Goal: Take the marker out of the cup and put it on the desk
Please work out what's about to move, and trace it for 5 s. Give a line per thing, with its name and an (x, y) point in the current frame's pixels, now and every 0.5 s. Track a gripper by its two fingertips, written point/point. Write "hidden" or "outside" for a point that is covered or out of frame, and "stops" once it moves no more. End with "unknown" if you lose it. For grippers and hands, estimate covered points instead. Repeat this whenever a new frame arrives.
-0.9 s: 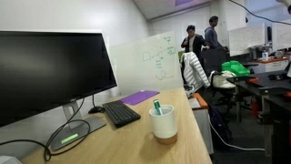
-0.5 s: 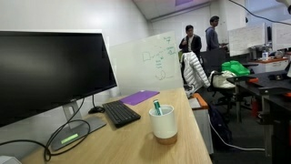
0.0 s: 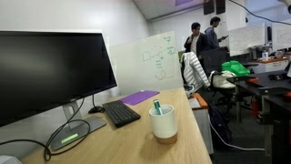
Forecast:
green and white marker: (160, 114) (160, 114) (160, 114) (160, 114) (160, 114) (160, 114) (160, 114) (160, 114) (159, 115) (155, 98) (157, 85)
gripper: (219, 13)/(209, 12) (194, 50)/(173, 54) (183, 68)/(161, 72) (182, 70)/(160, 74) (184, 85)/(166, 90) (174, 99)/(157, 104) (165, 110)/(155, 113) (161, 114)/(153, 116) (159, 114)/(154, 115) (155, 94)/(150, 95) (158, 78)/(154, 79)

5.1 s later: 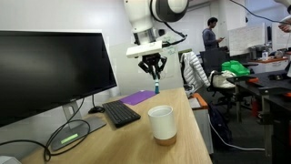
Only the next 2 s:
green and white marker: (157, 83) (154, 96) (154, 104) (157, 108) (163, 109)
gripper: (159, 79)/(155, 79) (159, 91)/(156, 91) (158, 103)/(155, 102) (162, 102)/(159, 102) (167, 103)/(162, 102)

